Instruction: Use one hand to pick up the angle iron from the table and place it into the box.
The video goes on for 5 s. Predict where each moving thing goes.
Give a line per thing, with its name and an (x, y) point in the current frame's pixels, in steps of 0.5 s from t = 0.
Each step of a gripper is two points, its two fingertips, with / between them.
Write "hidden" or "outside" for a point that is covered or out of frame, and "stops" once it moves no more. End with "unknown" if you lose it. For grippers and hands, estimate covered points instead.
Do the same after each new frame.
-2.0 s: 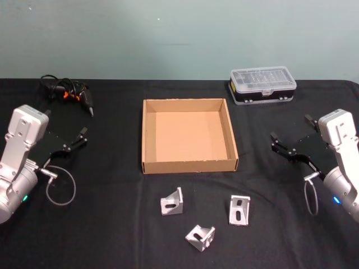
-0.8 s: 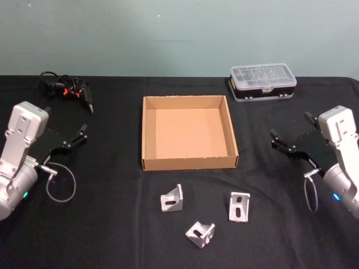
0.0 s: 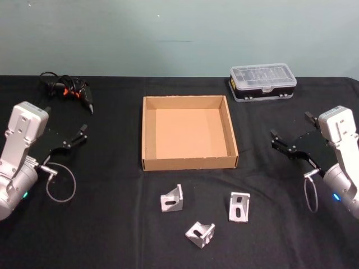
silver angle bracket: (240, 208) (240, 208) (240, 208) (240, 208) (240, 208) (240, 208) (240, 208) (240, 208) (240, 209) (241, 209) (239, 195)
robot's right gripper: (274, 133)/(306, 116) (276, 133)/(308, 115) (270, 144)/(298, 121) (258, 175)/(274, 142) (250, 206)/(258, 170) (243, 211)/(251, 176) (238, 214)/(246, 181) (237, 216)/(245, 185) (240, 206)/(245, 190) (245, 200)/(246, 196) (244, 189)/(246, 185)

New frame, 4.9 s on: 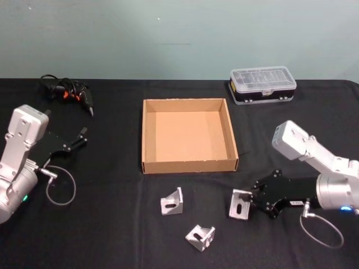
silver angle bracket: (241, 204) (234, 161) (222, 129) (208, 130) (206, 136) (206, 140) stops
robot's right gripper: (244, 194)/(245, 190) (241, 155)/(243, 151) (230, 122)/(232, 119) (213, 124)/(216, 121) (210, 129)/(213, 127) (208, 124)/(218, 115) (214, 119)/(237, 102) (225, 126)/(252, 105) (218, 167)/(243, 137) (220, 205)/(243, 176) (214, 238)/(236, 206)

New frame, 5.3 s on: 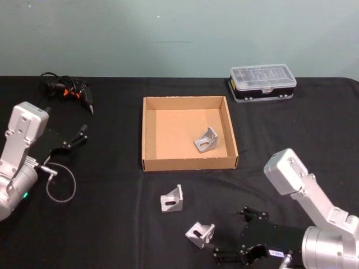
silver angle bracket: (200, 236) (200, 236) (200, 236) (200, 236) (200, 235) (201, 228) (205, 189) (204, 144) (190, 136) (178, 131) (178, 137)
robot's right gripper: (209, 249)/(230, 216) (203, 249)/(225, 217) (202, 251)/(224, 219) (199, 251)/(220, 220) (200, 247)/(215, 224) (203, 242)/(213, 228) (209, 202)/(220, 189) (210, 140)/(222, 129) (189, 128)/(201, 118) (176, 133)/(187, 124) (175, 138)/(186, 129)

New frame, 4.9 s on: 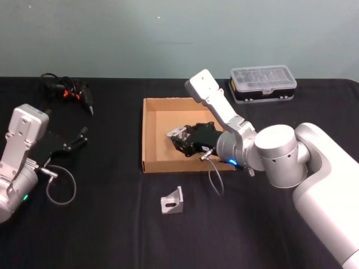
robot's right gripper: (175, 138)/(186, 129) (174, 140)/(192, 126) (181, 132)/(206, 111) (201, 141)/(221, 111) (209, 178)/(219, 141) (212, 216)/(213, 178) (199, 222)/(200, 184) (190, 219)/(192, 182) (182, 213)/(185, 177) (177, 213)/(179, 178) (174, 214)/(176, 178)

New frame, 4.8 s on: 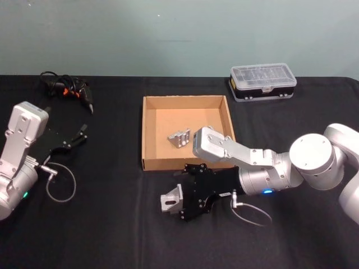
silver angle bracket: (173, 201) (173, 201) (172, 200) (176, 184) (195, 140) (210, 103) (210, 103) (208, 109) (207, 113) (205, 116) (203, 119)
robot's right gripper: (175, 214)/(177, 178) (173, 213)/(175, 182) (173, 207)/(174, 190) (176, 192)/(178, 175) (199, 135)/(208, 121) (206, 106)/(218, 97) (206, 105)/(218, 98) (202, 111)/(214, 104) (197, 115)/(213, 105) (193, 113)/(219, 98) (201, 117)/(228, 97)

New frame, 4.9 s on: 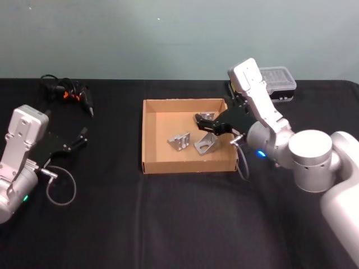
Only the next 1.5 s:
robot's right gripper: (199, 116)/(225, 97) (226, 115)/(255, 94) (247, 121)/(279, 101) (248, 121)/(280, 101)

